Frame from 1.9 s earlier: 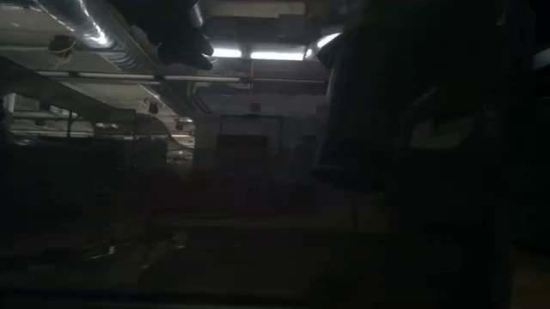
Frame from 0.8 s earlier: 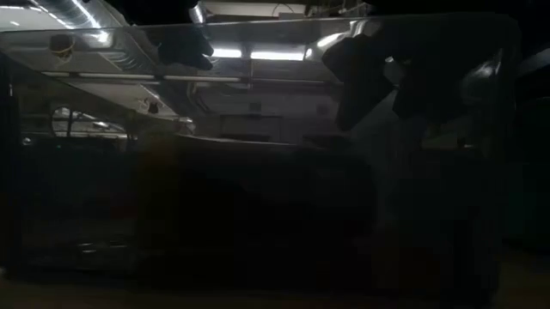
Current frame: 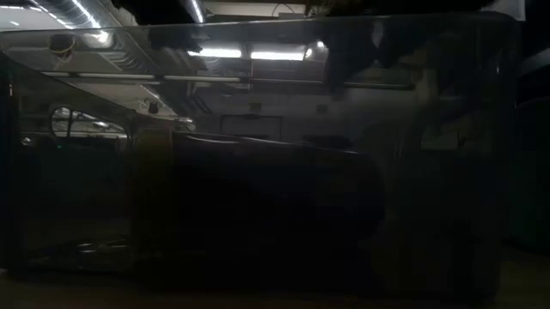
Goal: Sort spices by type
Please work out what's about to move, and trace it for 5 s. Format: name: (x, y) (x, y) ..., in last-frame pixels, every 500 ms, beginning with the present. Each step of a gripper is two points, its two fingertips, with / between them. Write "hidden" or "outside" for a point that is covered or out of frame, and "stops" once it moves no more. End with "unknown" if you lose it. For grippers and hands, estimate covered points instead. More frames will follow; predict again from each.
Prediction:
robot's left gripper: (199, 48)/(198, 33) (105, 37)/outside outside outside outside outside outside outside outside outside outside
robot's right gripper: (372, 44)/(322, 74) (332, 29)/(306, 47) (324, 34)/(302, 47) stops

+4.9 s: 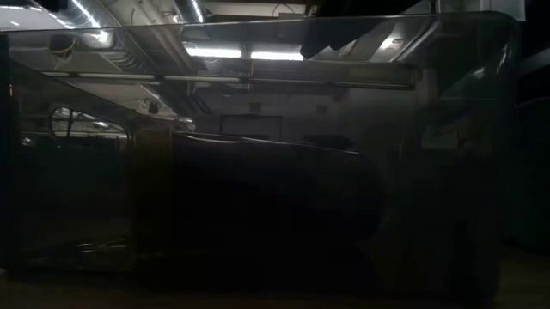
robot's left gripper: outside outside (25, 26)/(30, 1) (31, 73)/(41, 65) (29, 115)/(38, 108) (24, 132)/(32, 127) (17, 134)/(24, 128) outside outside outside outside
robot's right gripper: (325, 35)/(302, 47) (327, 37)/(304, 48) (337, 46)/(311, 55) stops

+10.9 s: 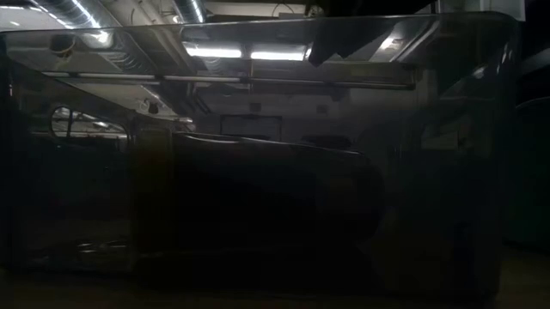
robot's right gripper: (335, 43)/(311, 55) (333, 42)/(310, 53) (333, 42)/(310, 53) (334, 43)/(310, 54) (334, 43)/(310, 54) (356, 27)/(331, 40) (415, 32)/(395, 40) (446, 35)/(429, 55) (455, 80)/(442, 95) (470, 114)/(453, 122) (478, 122)/(459, 128)

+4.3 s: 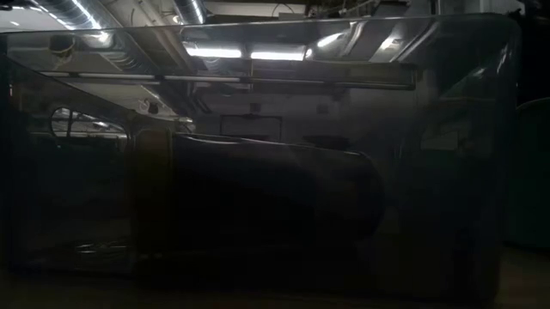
robot's right gripper: (465, 106)/(449, 114) (466, 121)/(453, 125) (493, 122)/(466, 131) stops

